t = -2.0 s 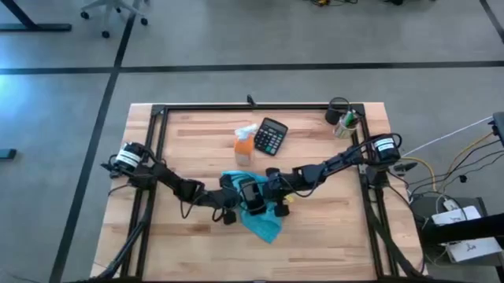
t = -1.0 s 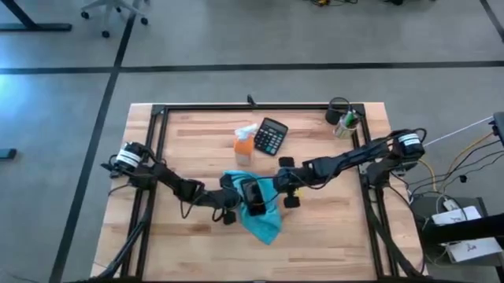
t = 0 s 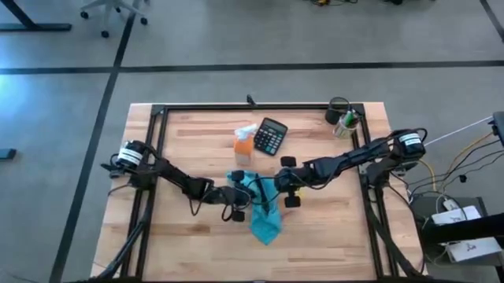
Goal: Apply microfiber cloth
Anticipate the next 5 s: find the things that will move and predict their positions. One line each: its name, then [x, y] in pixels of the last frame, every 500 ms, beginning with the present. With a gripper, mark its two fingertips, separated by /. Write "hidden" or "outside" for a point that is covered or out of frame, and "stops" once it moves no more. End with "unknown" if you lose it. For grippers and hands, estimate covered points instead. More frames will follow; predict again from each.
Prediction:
black smartphone: [262, 194] [265, 193] [272, 192] [269, 195] [264, 199] [264, 198] [263, 199] [263, 199] [255, 203] [248, 205] [243, 205]
teal microfiber cloth: [259, 205] [259, 205] [260, 204] [257, 206] [253, 209] [252, 209] [251, 210] [251, 210] [247, 210] [246, 209] [243, 208]
left gripper: [257, 195]/[257, 198] [257, 194]/[257, 197] [257, 192]/[257, 195] [249, 194]/[249, 197] [244, 196]/[244, 199] [242, 195]/[242, 198] [242, 194]/[242, 198] [244, 199]/[244, 203] [246, 200]/[246, 204] [243, 200]/[243, 204] [233, 196]/[233, 199]
right gripper: [272, 182]/[273, 186] [272, 182]/[273, 186] [272, 184]/[272, 188] [270, 186]/[271, 190] [266, 189]/[267, 193] [268, 186]/[269, 190] [268, 187]/[268, 191] [267, 189]/[268, 193] [259, 194]/[260, 198] [251, 197]/[251, 201] [248, 197]/[248, 201]

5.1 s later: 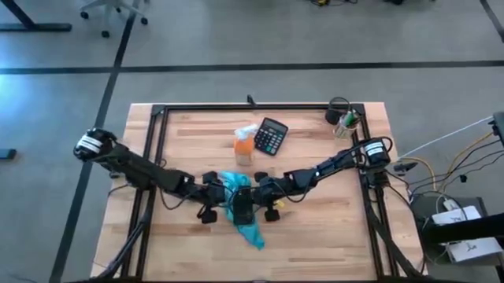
black smartphone: [243, 205] [242, 205] [237, 205] [239, 203] [244, 202] [257, 199] [273, 196] [274, 196] [275, 195] [277, 194] [279, 193]
teal microfiber cloth: [243, 208] [242, 208] [239, 206] [239, 205] [241, 204] [249, 204] [259, 204] [261, 204] [263, 204] [265, 204] [267, 204]
left gripper: [231, 195]/[231, 198] [238, 199]/[238, 202] [236, 200]/[236, 204] [230, 199]/[230, 202] [227, 197]/[227, 200] [227, 197]/[227, 200] [228, 198]/[228, 201] [230, 199]/[230, 205] [234, 199]/[234, 207] [244, 195]/[244, 203] [255, 190]/[253, 199]
right gripper: [247, 197]/[248, 201] [245, 194]/[246, 197] [238, 194]/[239, 198] [241, 194]/[242, 197] [249, 193]/[249, 197] [262, 191]/[263, 196] [277, 189]/[277, 194] [279, 190]/[279, 195] [280, 191]/[280, 196] [281, 193]/[281, 198] [283, 195]/[283, 200]

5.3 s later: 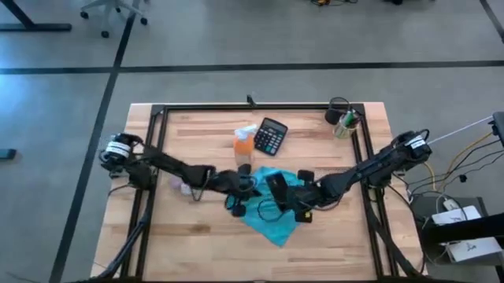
teal microfiber cloth: [269, 204] [270, 204] [272, 204] [272, 203] [271, 200] [268, 194] stops
left gripper: [261, 188]/[259, 197] [269, 186]/[267, 193] [276, 185]/[274, 189] [276, 185]/[274, 189] [276, 185]/[274, 189] [276, 185]/[274, 189] [274, 183]/[272, 187] [270, 194]/[269, 198] [276, 179]/[275, 182] [276, 179]/[275, 182] [278, 175]/[276, 178]
right gripper: [283, 196]/[283, 201] [283, 211]/[285, 220] [283, 227]/[287, 239] [285, 231]/[287, 236] [283, 216]/[283, 219] [276, 195]/[276, 198] [275, 191]/[275, 194] [275, 191]/[275, 194] [278, 188]/[277, 191] [276, 184]/[274, 191] [274, 182]/[270, 193]

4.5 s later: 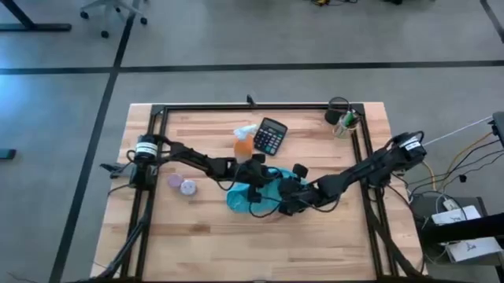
right gripper: [276, 184]/[274, 191] [274, 182]/[270, 193] [281, 188]/[276, 195] [285, 191]/[281, 196] [286, 192]/[283, 195] [282, 200]/[279, 203] [284, 196]/[281, 199] [281, 186]/[278, 190] [281, 192]/[278, 195] [284, 186]/[281, 189] [279, 182]/[276, 185]

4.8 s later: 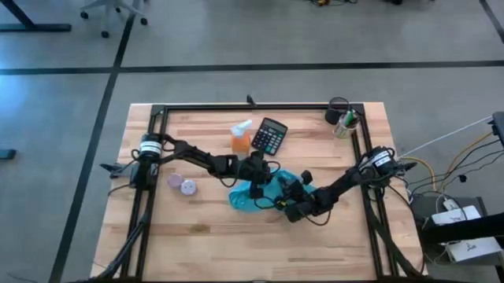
right gripper: [281, 178]/[278, 181] [277, 189]/[274, 192] [279, 202]/[276, 205] [289, 213]/[285, 216] [290, 209]/[287, 213] [286, 197]/[282, 200] [285, 194]/[282, 197] [286, 196]/[283, 199] [290, 197]/[287, 200] [289, 209]/[286, 212] [281, 202]/[278, 205]

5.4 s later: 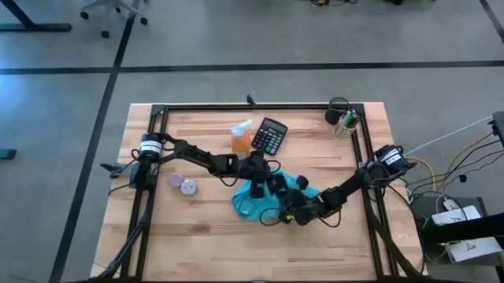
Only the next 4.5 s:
black smartphone: [280, 192] [280, 192] [280, 192] [279, 192] [277, 194] [274, 196] [269, 195] [264, 194] stops
left gripper: [276, 178]/[274, 181] [276, 178]/[274, 181] [275, 177]/[273, 180] [272, 180]/[271, 183] [269, 189]/[268, 192] [267, 196]/[266, 199] [265, 195]/[264, 198] [258, 191]/[257, 194] [256, 191]/[255, 194] [259, 195]/[258, 198]
right gripper: [279, 191]/[276, 194] [276, 201]/[275, 204] [289, 211]/[287, 214] [296, 206]/[294, 209] [288, 204]/[288, 208] [281, 202]/[281, 205] [275, 194]/[275, 197] [273, 193]/[273, 196] [273, 197]/[273, 200] [272, 200]/[272, 204]

